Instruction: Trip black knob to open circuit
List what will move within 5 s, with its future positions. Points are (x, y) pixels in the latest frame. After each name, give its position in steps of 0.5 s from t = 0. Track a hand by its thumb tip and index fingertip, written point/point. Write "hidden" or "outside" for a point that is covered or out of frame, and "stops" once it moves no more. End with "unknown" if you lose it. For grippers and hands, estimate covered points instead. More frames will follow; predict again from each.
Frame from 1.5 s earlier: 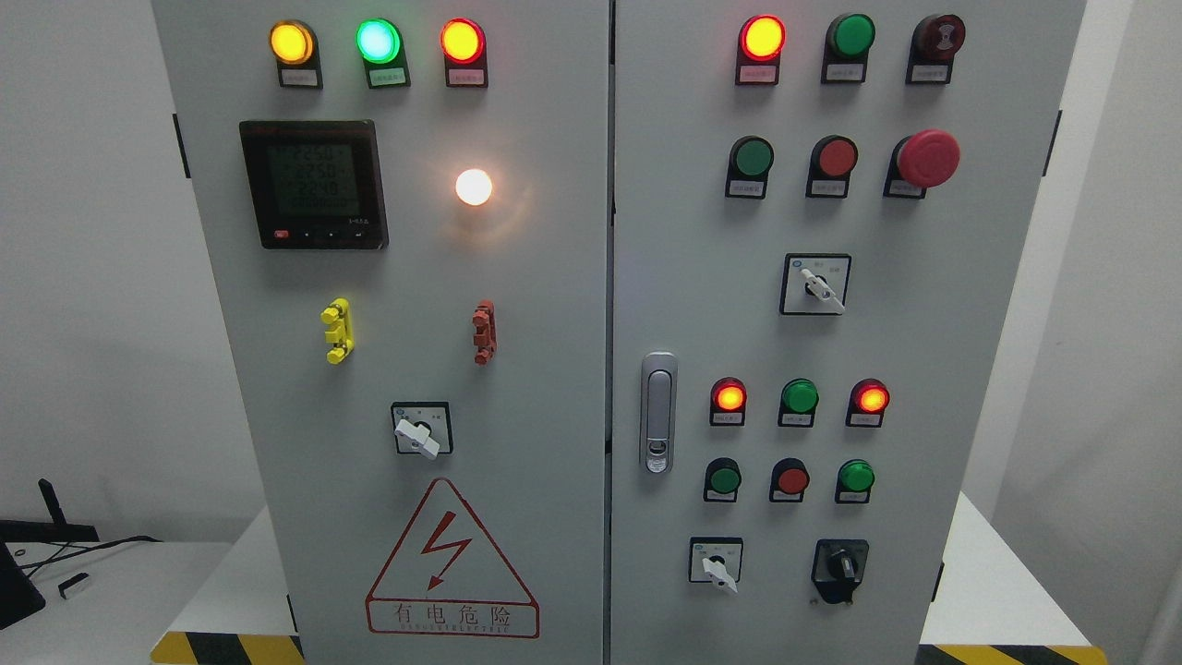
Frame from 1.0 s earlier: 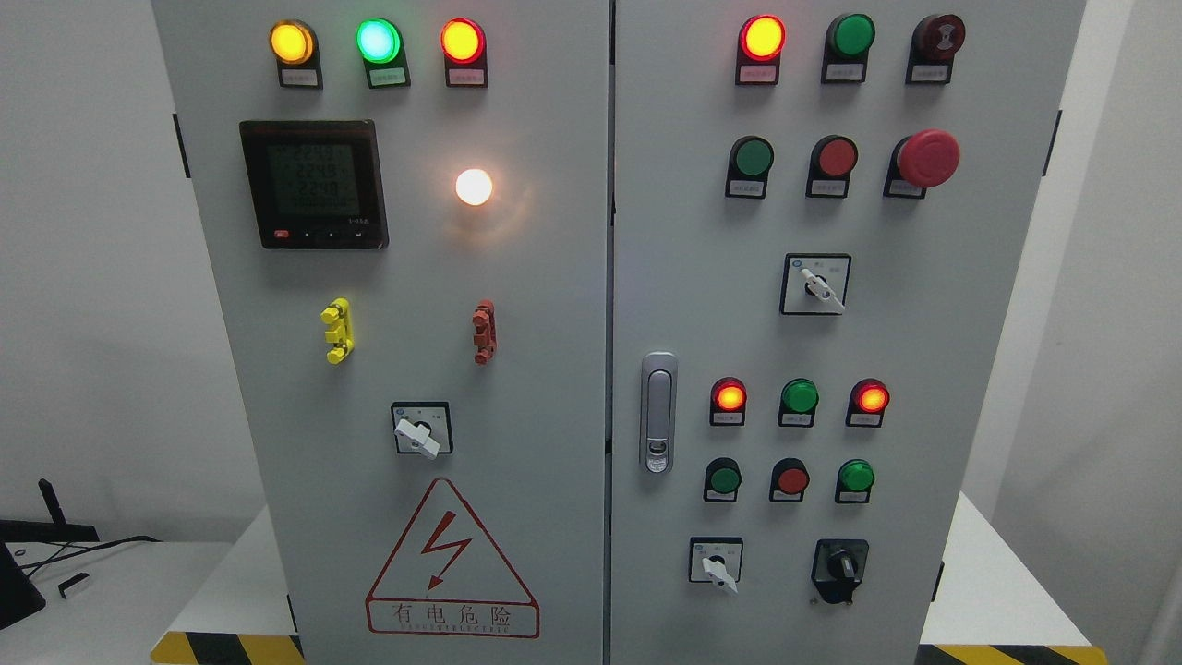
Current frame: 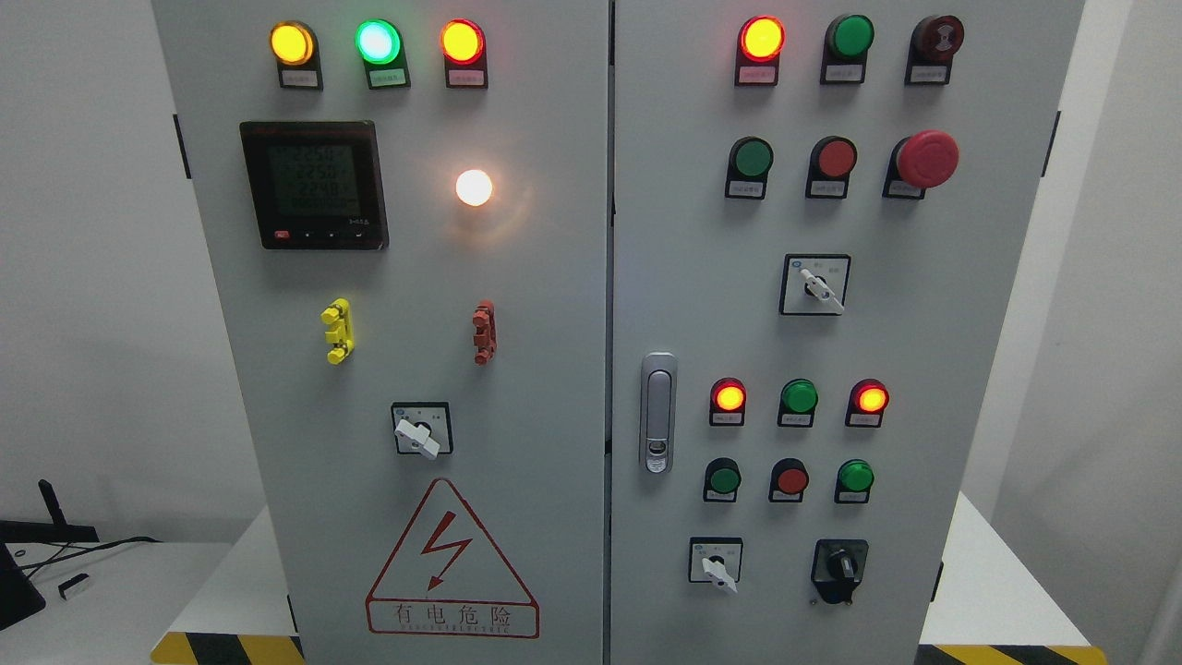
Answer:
grey five-fingered robot hand: outside outside outside outside outside (968, 643)/(981, 634) (937, 645)/(952, 635) (898, 619)/(911, 609) (864, 609)/(875, 599) (850, 608)/(861, 600) (835, 606)/(848, 602)

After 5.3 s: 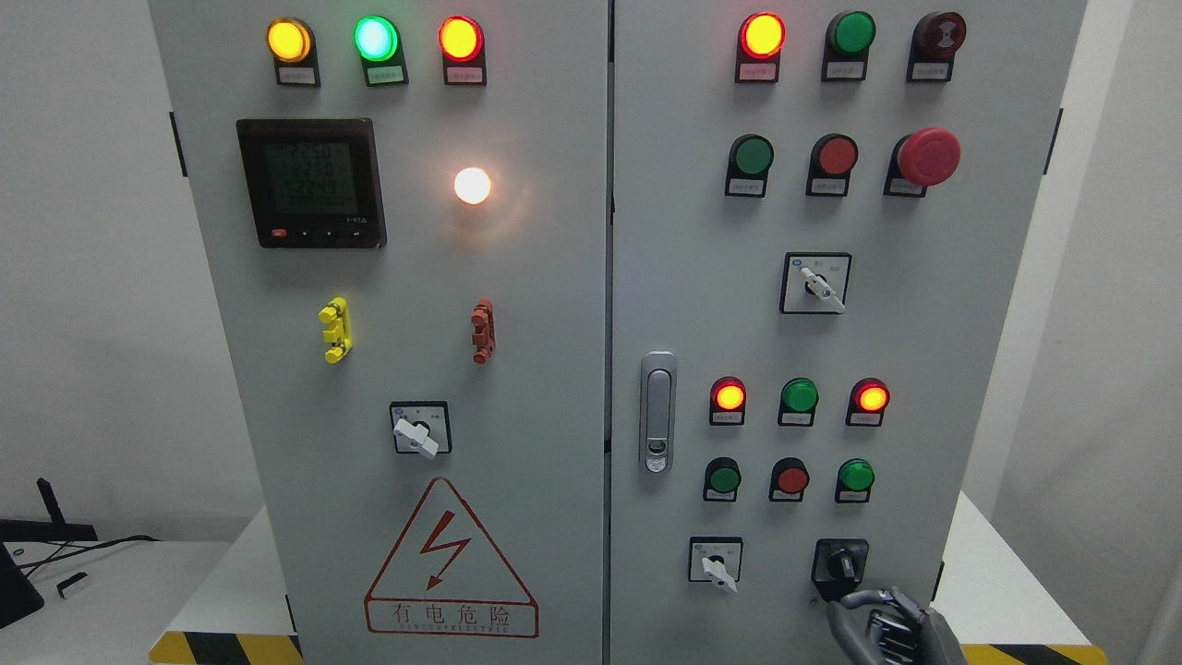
grey five-fingered robot hand: (831, 604)/(844, 600) (845, 601)/(855, 598) (858, 596)/(865, 595) (858, 591)/(865, 589) (855, 593)/(862, 588) (848, 597)/(856, 589) (839, 597)/(848, 587) (829, 597)/(840, 586) (824, 598)/(835, 587) (816, 598)/(826, 589) (802, 597)/(813, 593)

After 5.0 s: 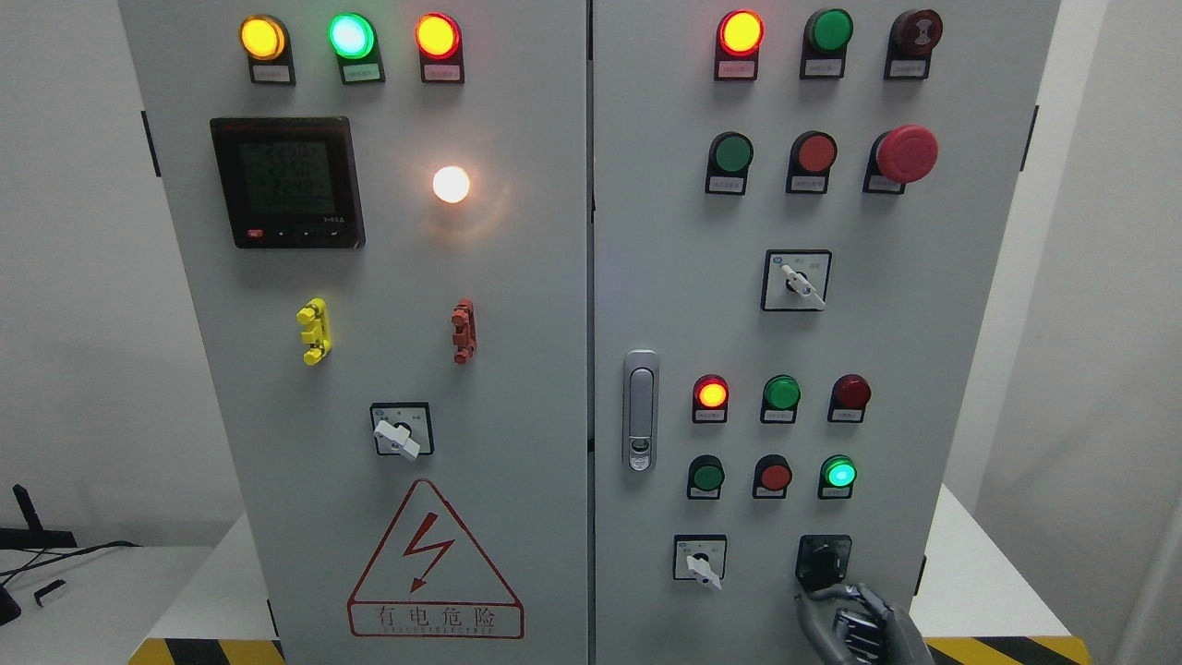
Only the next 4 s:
grey five-fingered robot hand: (802, 597)/(813, 593) (800, 597)/(811, 593) (798, 597)/(809, 593) (808, 604)/(818, 597) (820, 610)/(829, 601) (842, 614)/(847, 604) (857, 620)/(865, 610) (872, 630)/(877, 620) (890, 663)/(894, 659)

